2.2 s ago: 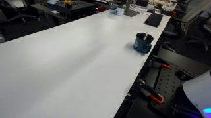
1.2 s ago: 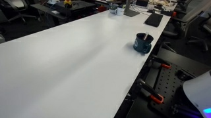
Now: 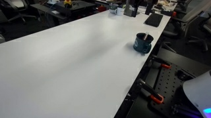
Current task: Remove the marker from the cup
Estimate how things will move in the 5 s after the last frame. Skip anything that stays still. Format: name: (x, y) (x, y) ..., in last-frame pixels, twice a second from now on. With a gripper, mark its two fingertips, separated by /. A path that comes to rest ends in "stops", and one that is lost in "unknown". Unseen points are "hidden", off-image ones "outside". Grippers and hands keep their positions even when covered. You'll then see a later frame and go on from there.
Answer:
gripper: (146, 14)/(134, 16) (146, 14)/(133, 17) (139, 14)/(125, 15) (148, 23)/(134, 25) (150, 32)/(136, 33) (147, 33)/(138, 34) (146, 34)/(139, 35) (147, 37)/(141, 37) (145, 36)/(142, 37) (144, 38)/(144, 38) (147, 36)/(140, 38)

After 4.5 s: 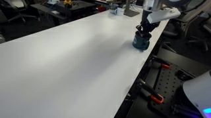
white marker with orange cap: (142, 38) (141, 38) (140, 38) (140, 38) (139, 38) (139, 38) (140, 32) (140, 27) (137, 28) (124, 39) (117, 53)
gripper: (144, 37)/(144, 37) (147, 36)/(140, 38) (144, 34)/(137, 36) (140, 36)/(138, 37) (139, 36)/(138, 37) (140, 36)/(138, 37) (140, 30)/(138, 31) (143, 23)/(141, 24) (138, 25)/(136, 26) (125, 34)/(123, 34) (118, 51)/(116, 52)

